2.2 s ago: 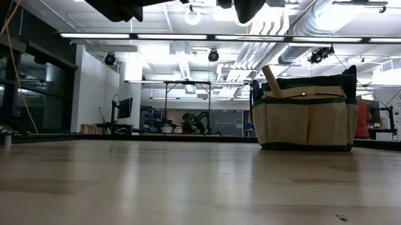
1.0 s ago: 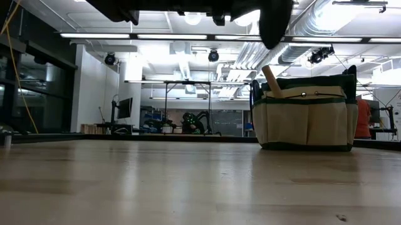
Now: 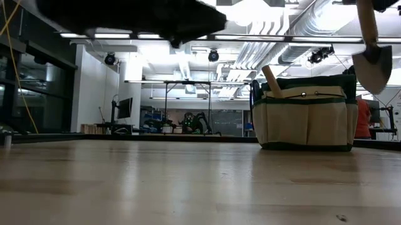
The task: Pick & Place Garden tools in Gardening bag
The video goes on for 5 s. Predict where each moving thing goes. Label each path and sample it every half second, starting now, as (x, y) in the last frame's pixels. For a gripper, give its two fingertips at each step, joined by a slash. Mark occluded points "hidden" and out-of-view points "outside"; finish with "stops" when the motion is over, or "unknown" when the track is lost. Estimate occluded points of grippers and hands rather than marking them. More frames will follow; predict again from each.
garden trowel with wooden handle: (370, 44) (361, 45) (351, 47) (342, 49) (326, 49) (337, 50) (334, 57) (329, 59) (326, 54) (322, 60) (319, 69)
robot's left gripper: (223, 24)/(225, 18) (196, 22)/(196, 16) (197, 18)/(196, 12) (177, 23)/(175, 17) (172, 25)/(169, 18) (171, 24)/(169, 18) (171, 28)/(169, 21) stops
robot's right gripper: outside (350, 6)/(346, 8) (341, 9)/(337, 11) (327, 10)/(323, 12) (312, 21)/(308, 23) (317, 14)/(311, 16) (320, 31)/(314, 33) (316, 29)/(310, 29) (315, 19)/(310, 19) (307, 37)/(303, 38) (302, 46)/(298, 47)

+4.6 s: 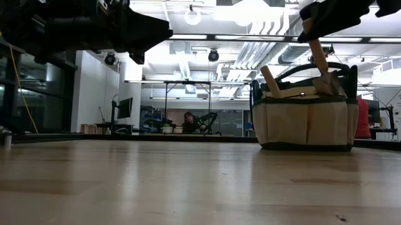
garden trowel with wooden handle: (321, 63) (318, 70) (321, 75) (322, 83) (322, 98) (322, 98) (324, 99) (329, 101) (333, 104) stops
robot's left gripper: (171, 30)/(168, 23) (171, 30)/(168, 23) (171, 30)/(168, 23) (171, 32)/(168, 25) (171, 33)/(168, 26) (172, 36)/(170, 29) (172, 36)/(170, 30) (172, 37)/(170, 31) (153, 45)/(152, 40) (130, 53)/(129, 49) (127, 60)/(126, 56)
robot's right gripper: (305, 40)/(301, 41) (301, 48)/(297, 49) (301, 59)/(299, 60) (301, 61)/(297, 64) (298, 57)/(295, 59) (304, 38)/(304, 39) (303, 53)/(303, 53) (311, 66)/(311, 66) (319, 39)/(319, 39) (322, 48)/(322, 48) (331, 42)/(331, 42)

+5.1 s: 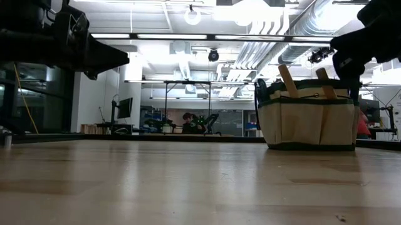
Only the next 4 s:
robot's left gripper: (127, 61)/(126, 57) (121, 55)/(119, 51) (107, 57)/(104, 53) stops
robot's right gripper: (332, 43)/(332, 43) (336, 43)/(336, 43) (350, 35)/(350, 36) (356, 35)/(356, 36) (328, 54)/(328, 54) (319, 57)/(319, 57) stops

